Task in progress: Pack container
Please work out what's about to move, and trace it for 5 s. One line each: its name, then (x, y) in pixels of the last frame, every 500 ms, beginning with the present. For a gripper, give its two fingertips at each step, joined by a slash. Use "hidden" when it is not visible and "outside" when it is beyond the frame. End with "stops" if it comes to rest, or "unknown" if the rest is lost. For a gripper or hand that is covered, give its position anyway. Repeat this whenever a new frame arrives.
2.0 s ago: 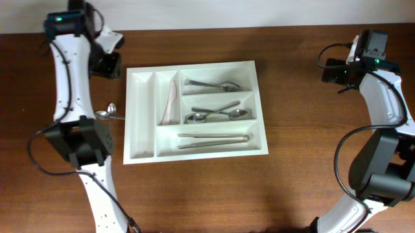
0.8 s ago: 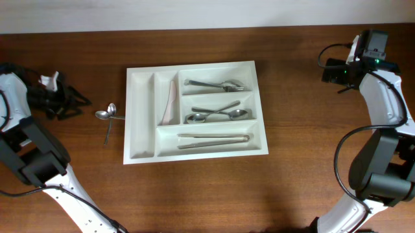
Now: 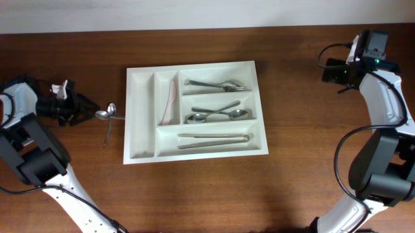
small metal teaspoon: (110, 116) (110, 116) (112, 111) (108, 110) (104, 109) (88, 93) (95, 66) (116, 81) (137, 95) (149, 104) (148, 104)
robot's left gripper: (93, 115)/(100, 108) (102, 113)/(107, 107) (110, 110)/(112, 108) (110, 109)/(111, 109) (98, 107)/(98, 107) (78, 87)/(78, 87) (89, 63)/(89, 63) (115, 79)/(115, 79) (133, 81)/(133, 81) (137, 82)/(145, 89) (94, 66)/(106, 69)

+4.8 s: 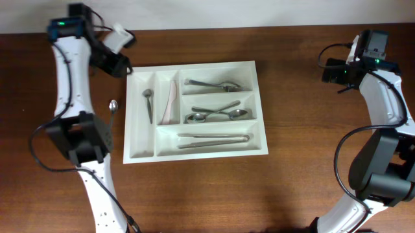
small metal teaspoon: (112, 116) (112, 116) (112, 116) (112, 117) (111, 118) (108, 118) (105, 118) (104, 118) (106, 118) (105, 104) (117, 93)
robot's left gripper: (117, 63)/(128, 69) (88, 85)/(99, 86) (93, 100)/(104, 102) (98, 101)/(109, 103) (111, 100)/(122, 104) (110, 102)/(119, 105) (112, 103)/(116, 105) (114, 104)/(114, 104) (114, 104)/(114, 104) (110, 94)/(110, 94) (116, 75)/(116, 75)

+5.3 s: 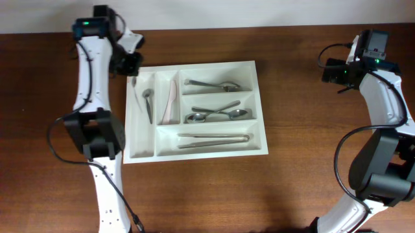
small metal teaspoon: (136, 93) (139, 93) (139, 105) stops
robot's left gripper: (140, 74)/(140, 74) (139, 74)/(142, 75) (134, 72)/(147, 75) (91, 43)/(122, 43) (84, 51)/(116, 49) (84, 51)/(116, 49) (60, 27)/(97, 26) (12, 12)/(63, 11) (27, 72)/(81, 71) (55, 116)/(102, 112) (56, 137)/(102, 130)

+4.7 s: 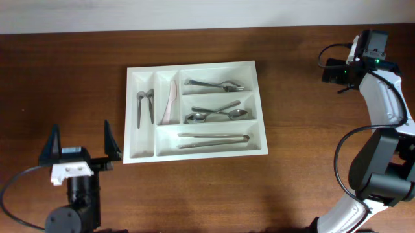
robot's left gripper: (57, 126)/(104, 121) (54, 144)/(100, 134) (68, 148)/(108, 138) (76, 150)/(114, 141) (81, 151)/(118, 143) (88, 153)/(124, 147) stops
robot's right gripper: (328, 73)/(359, 80) (328, 73)/(359, 80) (328, 73)/(359, 80) (328, 73)/(359, 80) (328, 73)/(359, 80) (328, 73)/(359, 80) (328, 73)/(359, 80) (328, 73)/(359, 80) (328, 73)/(359, 80) (319, 68)/(358, 71) (298, 120)/(334, 119)

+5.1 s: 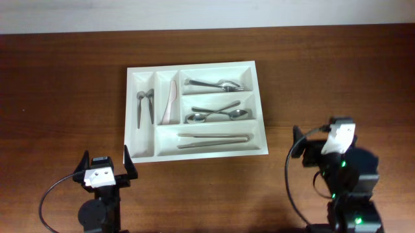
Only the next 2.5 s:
robot's right gripper: (294, 128)/(329, 126) (290, 144)/(324, 140) (288, 150)/(321, 146) (282, 151)/(314, 146) stops

